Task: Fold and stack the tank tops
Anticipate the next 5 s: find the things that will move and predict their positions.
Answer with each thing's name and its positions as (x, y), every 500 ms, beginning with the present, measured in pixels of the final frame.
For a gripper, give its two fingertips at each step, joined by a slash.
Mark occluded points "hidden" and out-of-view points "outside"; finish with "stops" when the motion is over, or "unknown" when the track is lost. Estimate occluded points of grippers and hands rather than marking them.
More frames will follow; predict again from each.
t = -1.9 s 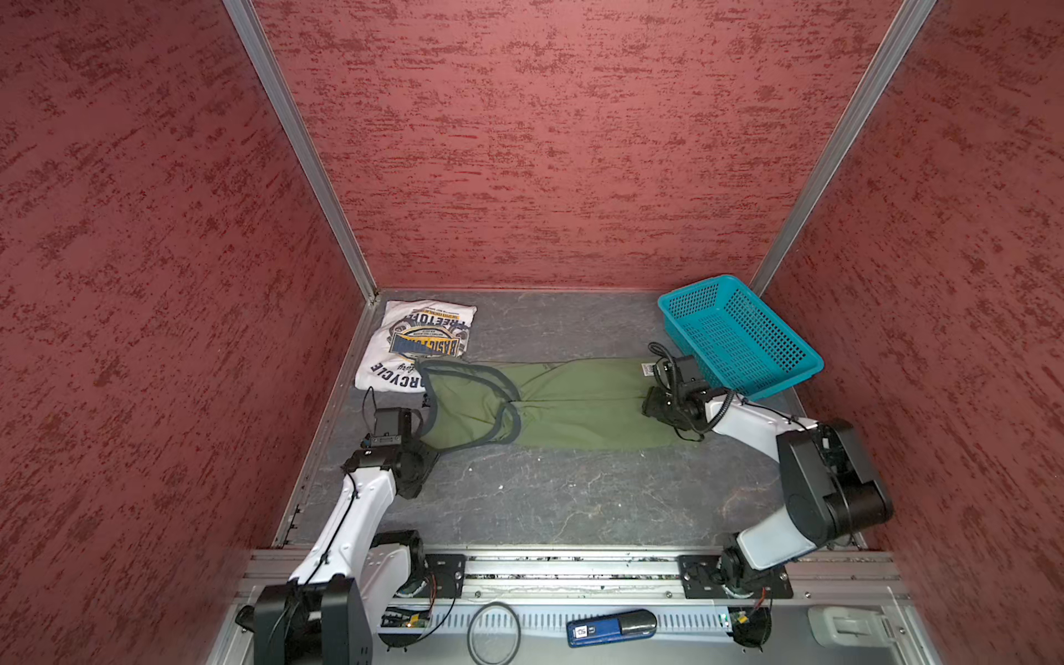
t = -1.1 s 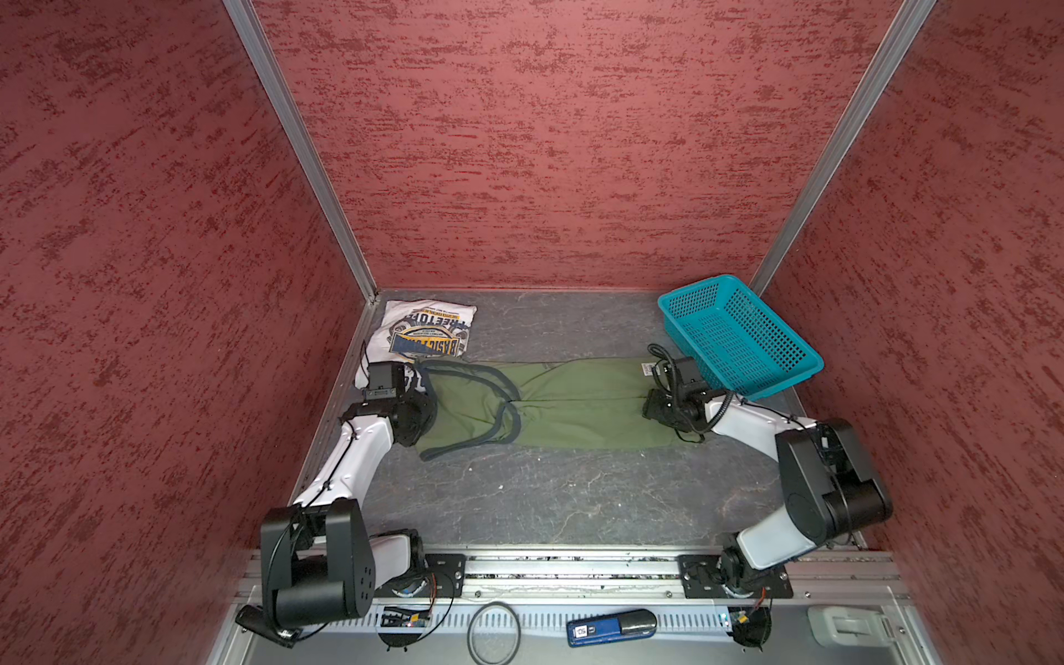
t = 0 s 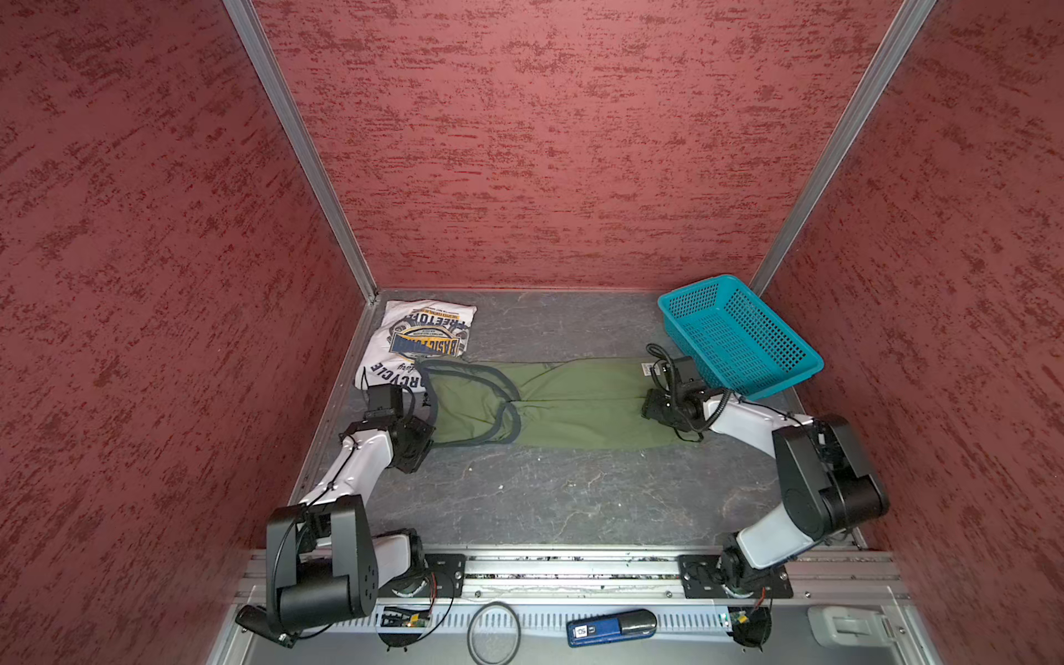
green tank top: (557, 404) (559, 402) (559, 402) (559, 402) (559, 402) (559, 402) (560, 402) (564, 407) (567, 415) (567, 422) (567, 424)
robot's left gripper: (430, 446)/(430, 445) (429, 419)/(429, 418) (418, 420)/(419, 417) (401, 431)/(415, 400) (425, 439)/(438, 417) (427, 427)/(438, 409) (433, 415)/(440, 406) (444, 410)/(449, 404) (467, 384)/(472, 379) (420, 423)/(430, 409) (413, 389)/(434, 367)
robot's right gripper: (644, 408)/(667, 416) (643, 405)/(666, 414) (648, 405)/(672, 412) (645, 387)/(670, 394) (644, 397)/(669, 403) (634, 390)/(660, 394) (636, 394)/(662, 398) (646, 418)/(670, 425) (646, 456)/(672, 466) (635, 413)/(665, 420) (623, 417)/(652, 422)

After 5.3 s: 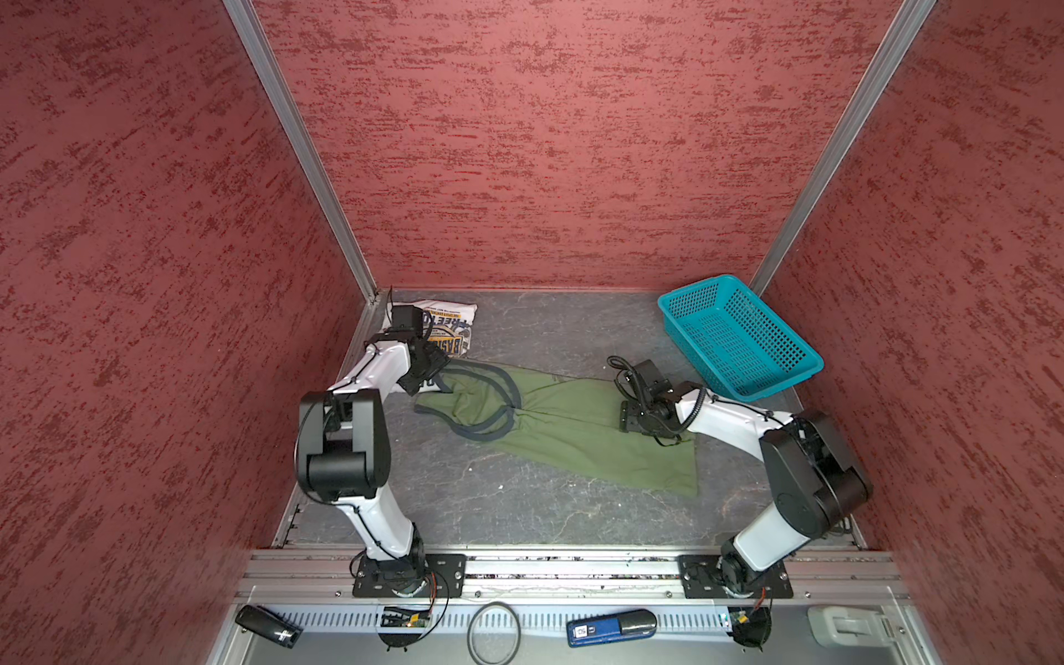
green tank top: (567, 424) (567, 424) (567, 424) (575, 425) (599, 424) (607, 424) (610, 425) (614, 426) (620, 427) (628, 433) (637, 439)
robot's left gripper: (419, 383)/(441, 363) (430, 369)/(443, 359) (432, 371)/(441, 364) (451, 353)/(452, 353) (529, 309)/(530, 308) (515, 304)/(520, 302) (506, 321)/(519, 316) (527, 335)/(541, 330) (529, 336)/(539, 330) (523, 335)/(543, 324) (540, 396)/(560, 388)
robot's right gripper: (625, 423)/(654, 427) (627, 427)/(656, 431) (630, 428)/(659, 432) (651, 428)/(680, 438) (676, 446)/(704, 463) (685, 448)/(713, 467) (687, 435)/(715, 453) (655, 428)/(683, 440) (674, 431)/(700, 450) (668, 441)/(695, 459) (670, 430)/(700, 444)

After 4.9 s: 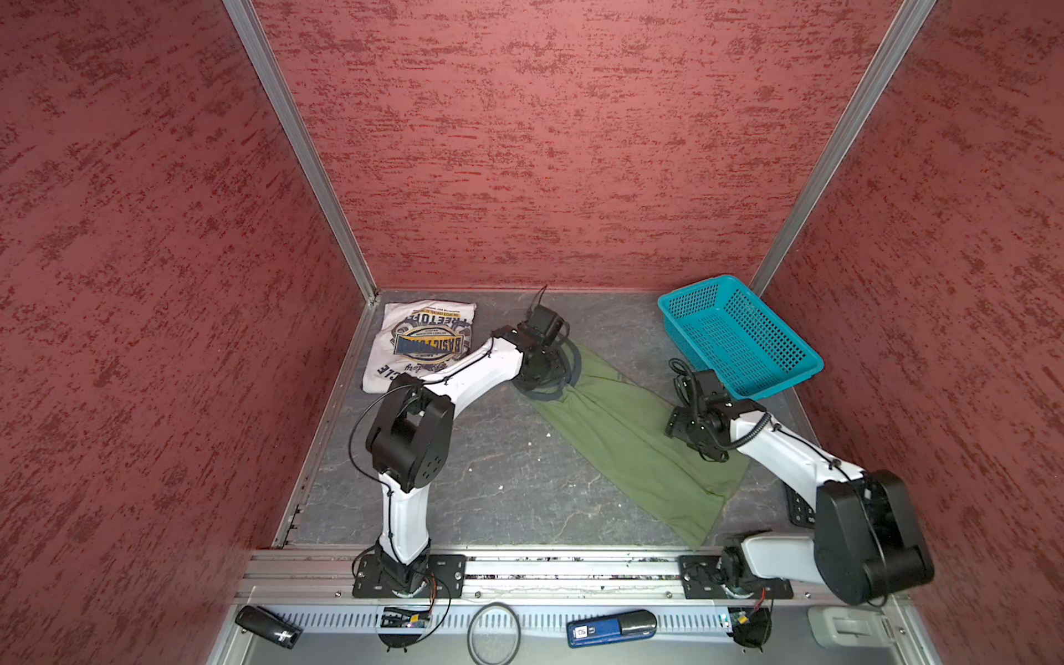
green tank top: (637, 439) (628, 435) (592, 419) (568, 421) (567, 421) (567, 421) (567, 421) (567, 421) (563, 422) stops
robot's left gripper: (537, 381)/(559, 372) (545, 381)/(561, 373) (530, 355)/(547, 348) (486, 307)/(504, 295) (492, 318)/(506, 307) (495, 311)/(496, 310) (507, 297)/(509, 297) (520, 293)/(535, 292) (494, 305)/(511, 299) (499, 323)/(517, 314) (504, 363)/(522, 356)
robot's right gripper: (671, 430)/(701, 444) (661, 443)/(691, 454) (604, 456)/(634, 461) (580, 469)/(609, 473) (578, 471)/(607, 475) (578, 470)/(607, 475) (579, 471)/(608, 476) (580, 473)/(609, 477) (578, 471)/(608, 476) (556, 486)/(586, 483) (585, 478)/(616, 478)

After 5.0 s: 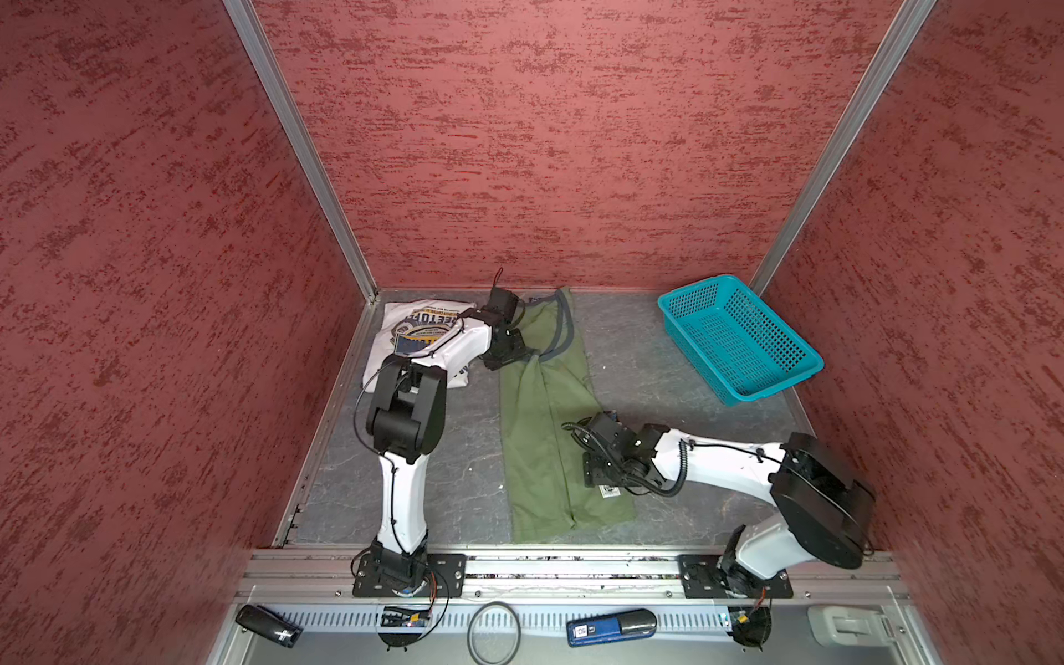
green tank top: (557, 424) (552, 424) (552, 424) (552, 424) (552, 424) (551, 407) (549, 375) stops
robot's left gripper: (504, 363)/(522, 356) (519, 379)/(535, 372) (496, 410)/(523, 402) (478, 535)/(505, 525) (493, 549)/(515, 539) (513, 521)/(514, 521) (515, 383)/(516, 383) (517, 354)/(518, 354) (490, 376)/(509, 363) (491, 437)/(508, 426) (504, 429)/(505, 428)
robot's right gripper: (585, 478)/(616, 478) (568, 498)/(597, 494) (603, 511)/(632, 513) (604, 526)/(627, 531) (602, 527)/(615, 530) (604, 518)/(605, 518) (590, 388)/(590, 388) (586, 350)/(587, 351) (592, 362)/(614, 369) (591, 425)/(607, 430) (594, 424)/(596, 425)

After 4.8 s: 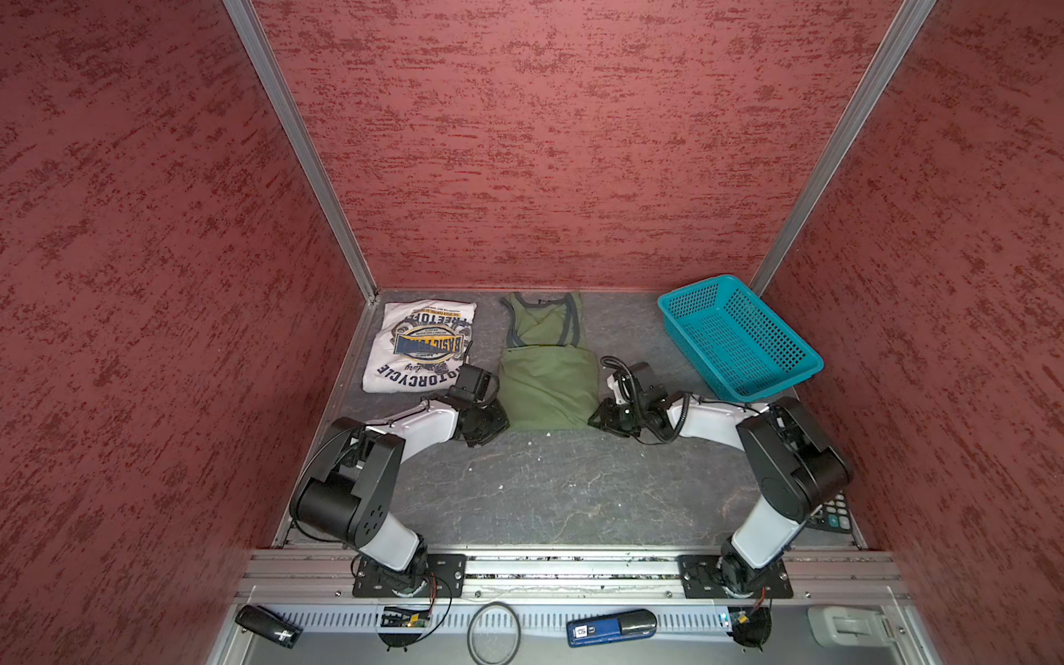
green tank top: (547, 366) (549, 369) (547, 391) (538, 405) (536, 390) (537, 389) (537, 387) (537, 386) (510, 366) (501, 365) (504, 377)
white printed tank top: (421, 346) (421, 346) (421, 346) (421, 346) (421, 346) (421, 346) (421, 346) (421, 346) (421, 346) (431, 349) (448, 353)
robot's left gripper: (500, 431)/(508, 425) (501, 430)/(502, 429) (498, 429)/(499, 429) (485, 385)/(486, 385) (489, 346)/(494, 341) (479, 347)/(501, 331) (480, 403)/(506, 386) (507, 379)/(524, 368) (513, 358)/(515, 357) (446, 331)/(448, 330) (453, 367)/(455, 365)
robot's right gripper: (588, 423)/(597, 426) (600, 427)/(600, 427) (603, 436)/(603, 436) (586, 374)/(586, 374) (579, 338)/(582, 340) (587, 350)/(608, 356) (572, 386)/(598, 391) (551, 375)/(573, 380) (546, 371)/(547, 372) (485, 343)/(487, 343) (491, 364)/(493, 365)

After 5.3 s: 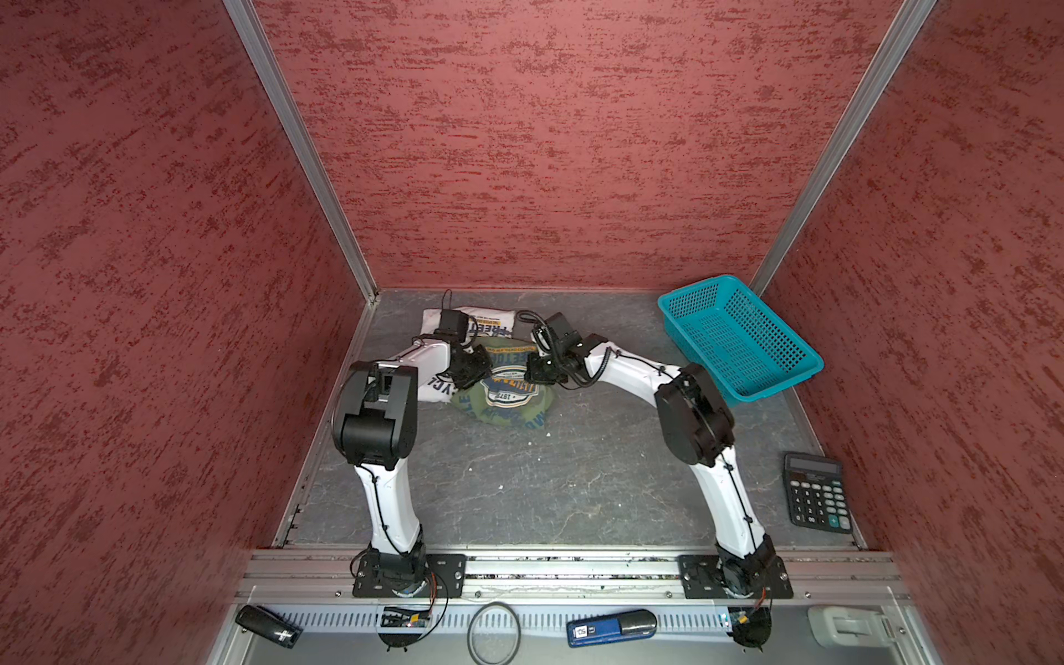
green tank top: (505, 384) (517, 366) (487, 369) (487, 370) (487, 371) (487, 371) (453, 363) (415, 354) (404, 352) stops
white printed tank top: (459, 356) (489, 371) (489, 371) (489, 371) (489, 371) (489, 371) (455, 362) (421, 353) (413, 351) stops
robot's left gripper: (490, 376)/(491, 375) (492, 351)/(494, 350) (452, 366)/(458, 358) (416, 377)/(441, 353) (475, 357)/(507, 345) (502, 368)/(532, 366) (462, 362)/(490, 369) (407, 334)/(437, 345) (402, 358)/(444, 355) (417, 369)/(457, 368) (414, 369)/(453, 367)
robot's right gripper: (528, 375)/(530, 375) (541, 350)/(543, 351) (505, 343)/(514, 344) (539, 351)/(562, 354) (571, 379)/(597, 382) (596, 416)/(622, 421) (595, 414)/(622, 419) (607, 407)/(636, 412) (675, 376)/(717, 383) (690, 373)/(731, 379) (696, 371)/(736, 378)

